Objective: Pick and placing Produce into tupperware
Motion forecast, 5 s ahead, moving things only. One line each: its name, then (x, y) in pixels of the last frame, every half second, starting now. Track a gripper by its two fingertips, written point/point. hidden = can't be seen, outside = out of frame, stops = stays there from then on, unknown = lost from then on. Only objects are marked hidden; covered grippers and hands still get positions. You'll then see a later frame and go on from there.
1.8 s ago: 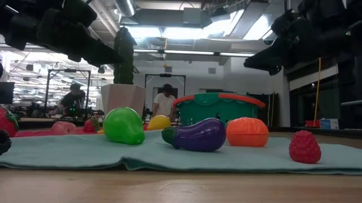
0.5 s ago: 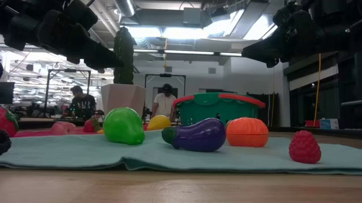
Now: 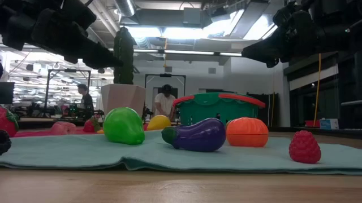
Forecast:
robot's left gripper: (122, 65)/(112, 59) (107, 94)/(100, 93) (92, 96)/(86, 96) (90, 109)/(86, 111) (93, 118)/(87, 120) (94, 123)/(89, 126) (96, 123)/(91, 125) (99, 122)/(95, 124) (98, 123)/(94, 125) (97, 128)/(93, 130) (97, 128)/(94, 130)

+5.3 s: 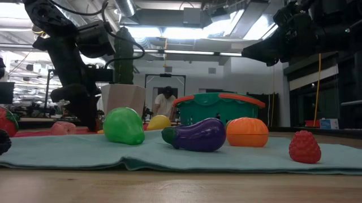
red toy strawberry: (95, 125) (99, 120) (102, 103) (106, 87) (110, 72) (116, 60) (124, 61) (142, 63) (165, 67) (180, 78) (196, 88)
robot's left gripper: (97, 128)/(94, 130) (103, 122)/(101, 124) (103, 98)/(101, 99) (104, 84)/(102, 82) (111, 77)/(108, 73) (116, 62)/(113, 57) (127, 62)/(125, 58) (143, 64)/(142, 61) (172, 66)/(172, 63) (199, 74)/(201, 72) (204, 87)/(207, 87)

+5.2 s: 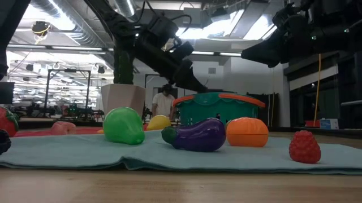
red toy strawberry: (203, 92) (202, 98) (202, 101) hidden hidden hidden hidden hidden hidden hidden hidden
robot's left gripper: (202, 91)/(204, 91) (200, 94)/(202, 95) (199, 94)/(203, 94) (200, 86)/(203, 86) (186, 70)/(187, 69) (166, 60)/(165, 57) (142, 55)/(139, 51) (128, 57)/(123, 52) (120, 62)/(114, 57) (118, 66)/(113, 61) (116, 72)/(110, 67)
robot's right gripper: (242, 54)/(241, 56) (242, 53)/(241, 56) (242, 53)/(241, 56) (242, 53)/(241, 56) (242, 54)/(241, 56) (247, 47)/(244, 50) (247, 31)/(241, 40) (245, 23)/(231, 39) (247, 17)/(234, 36) (243, 63)/(234, 77) (250, 81)/(239, 90)

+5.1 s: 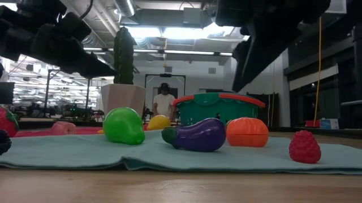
orange toy tangerine: (247, 133) (247, 133) (247, 133) (247, 133) (251, 133) (251, 133) (251, 133) (257, 132) (249, 113) (227, 79) (196, 74)
robot's left gripper: (115, 73)/(109, 69) (113, 77)/(107, 72) (113, 78)/(107, 73) (113, 78)/(107, 73) (113, 78)/(107, 73) (112, 79)/(106, 74) (112, 79)/(106, 74) (112, 79)/(106, 74) (112, 79)/(106, 74) (110, 83)/(104, 80) (108, 83)/(100, 80)
robot's right gripper: (246, 84)/(236, 92) (245, 106)/(237, 111) (246, 127)/(237, 127) (243, 128)/(236, 128) (249, 131)/(241, 132) (254, 149)/(245, 146) (254, 149)/(246, 146) (258, 144)/(254, 144) (249, 123)/(246, 126) (219, 86)/(225, 90) (180, 73)/(192, 85)

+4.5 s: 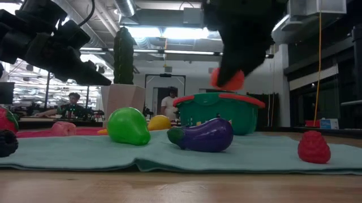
orange toy tangerine: (227, 79) (196, 74) (216, 66) (237, 58) (237, 62) (232, 68) (226, 68) (218, 74) (214, 86) (209, 94) (205, 104)
robot's right gripper: (219, 86)/(225, 90) (180, 73)/(192, 85) (210, 67)/(216, 77) (229, 56)/(232, 66) (226, 64)/(232, 70) (221, 69)/(225, 76) (219, 65)/(222, 71) (214, 80)/(216, 85) (213, 89)/(212, 92) (209, 96)/(208, 100) (204, 107)/(201, 110)

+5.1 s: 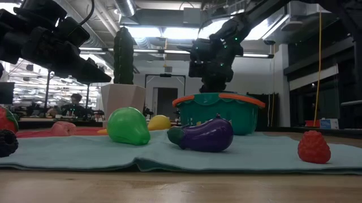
orange toy tangerine: (204, 107) (204, 108) (203, 116) (203, 124) stops
robot's left gripper: (110, 79)/(103, 75) (110, 79)/(103, 75) (110, 79)/(103, 75) (110, 80)/(103, 75) (110, 80)/(103, 75) (110, 79)/(102, 75) (110, 79)/(103, 75) (110, 80)/(103, 74) (117, 71)/(113, 65) (140, 81)/(142, 76) (159, 95)/(166, 92)
robot's right gripper: (203, 108)/(201, 111) (202, 109)/(200, 113) (201, 114)/(200, 117) (202, 113)/(201, 117) (205, 82)/(206, 89) (214, 79)/(213, 88) (232, 61)/(227, 72) (233, 63)/(229, 75) (233, 63)/(229, 74) (233, 64)/(228, 74) (234, 66)/(229, 76)

